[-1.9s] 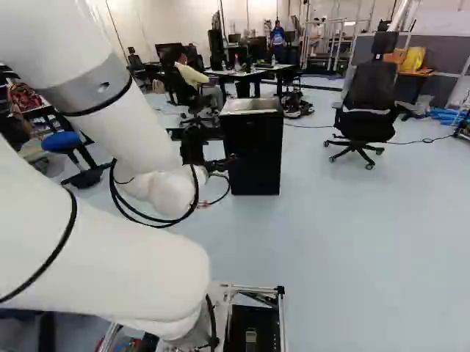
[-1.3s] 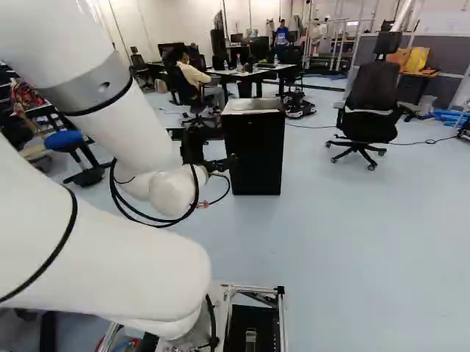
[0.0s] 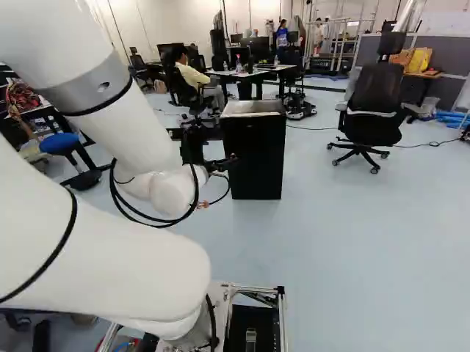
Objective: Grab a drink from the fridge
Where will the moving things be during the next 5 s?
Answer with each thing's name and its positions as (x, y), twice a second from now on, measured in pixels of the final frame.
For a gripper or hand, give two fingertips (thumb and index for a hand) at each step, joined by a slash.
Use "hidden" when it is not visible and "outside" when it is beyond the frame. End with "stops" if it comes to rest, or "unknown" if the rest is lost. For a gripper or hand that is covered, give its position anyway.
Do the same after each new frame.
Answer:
black mini fridge door: (255, 158) (254, 162) (254, 165) (254, 169) (256, 172) (258, 175) (262, 178) (265, 181) (267, 183) stops

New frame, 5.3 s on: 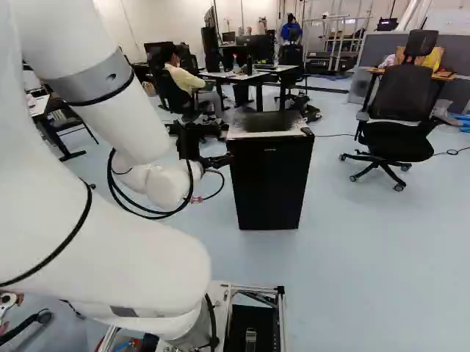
black gripper with orange fingertips: (232, 153)/(198, 148) (230, 153)/(197, 146) (228, 153)/(196, 144) (226, 153)/(197, 143) (224, 156)/(197, 146) (219, 157)/(193, 148) (218, 154)/(192, 145) (223, 153)/(200, 143) (230, 156)/(209, 146) (236, 156)/(217, 146) (241, 154)/(223, 143)
human hand on the left: (1, 323)/(9, 322) (2, 318)/(17, 316) stops
human hand on the right: (1, 300)/(18, 304) (10, 297)/(28, 299) (12, 296)/(29, 298) (10, 296)/(27, 298) (10, 296)/(27, 298) (9, 297)/(27, 298) (8, 299)/(27, 297) stops

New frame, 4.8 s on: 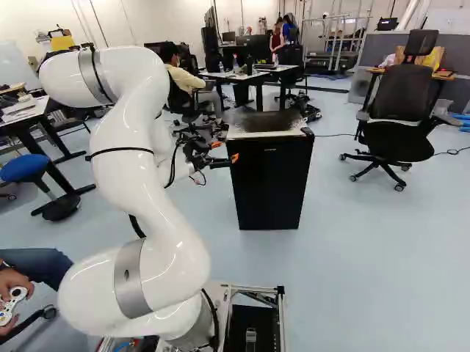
black mini fridge door: (269, 184) (269, 184) (270, 185) (270, 187) (271, 189) (271, 191) (271, 191) (271, 192) (273, 194) (278, 198) (287, 203)
black gripper with orange fingertips: (239, 155)/(221, 143) (244, 154)/(225, 142) (246, 155)/(227, 142) (247, 158)/(227, 145) (247, 163)/(228, 150) (247, 168)/(228, 155) (248, 170)/(229, 156) (250, 171)/(231, 156) (255, 175)/(236, 158) (264, 184)/(247, 164) (275, 200)/(266, 175)

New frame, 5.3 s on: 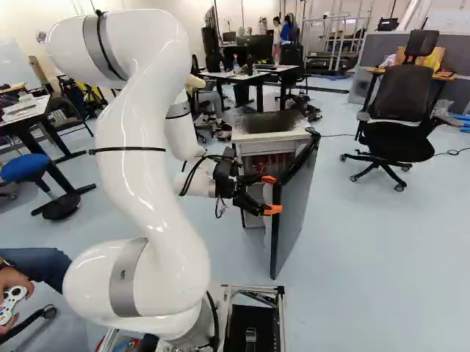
black mini fridge door: (292, 206) (299, 209) (308, 211) (313, 212) (324, 213) (337, 211) (348, 209) stops
black gripper with orange fingertips: (282, 209)/(277, 181) (292, 222)/(297, 190) (298, 221)/(306, 190) (310, 218)/(321, 187) (328, 212)/(338, 182) (344, 208)/(353, 176) (355, 203)/(363, 172) (358, 197)/(358, 166) (359, 189)/(348, 161) (354, 183)/(336, 156) (346, 177)/(321, 155)

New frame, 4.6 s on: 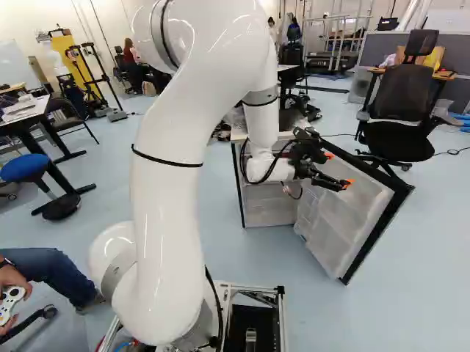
black gripper with orange fingertips: (353, 181)/(333, 155) (344, 177)/(318, 155) (333, 172)/(302, 154) (318, 169)/(285, 156) (303, 165)/(267, 157) (290, 162)/(255, 158) (286, 160)/(253, 158) (285, 159)/(255, 158) (285, 161)/(257, 161) (285, 164)/(258, 164) (285, 167)/(258, 167)
human hand on the left: (1, 314)/(18, 315) (1, 314)/(18, 315) (1, 317)/(17, 318) (1, 323)/(15, 326) (1, 330)/(14, 335) (1, 340)/(13, 341) (1, 342)/(15, 344) (1, 340)/(18, 341) (1, 337)/(20, 338) stops
human hand on the right: (1, 300)/(26, 299) (1, 300)/(26, 299) (1, 303)/(26, 302) (1, 310)/(25, 308) (1, 316)/(25, 314) (2, 325)/(24, 321) (4, 328)/(25, 323) (6, 324)/(27, 320) (4, 321)/(29, 318) (7, 322)/(30, 319) (10, 323)/(32, 321)

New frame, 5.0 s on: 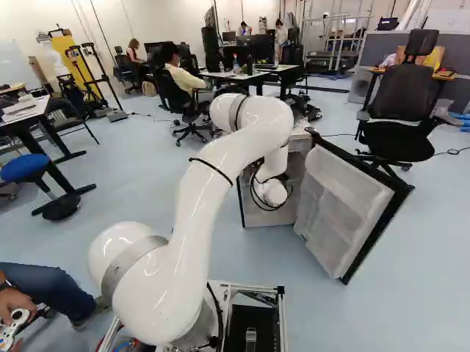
human hand on the right: (10, 323)/(32, 321) (11, 320)/(33, 322) (12, 316)/(34, 323) (15, 326)/(38, 331) (19, 340)/(42, 342) (22, 351)/(47, 351) stops

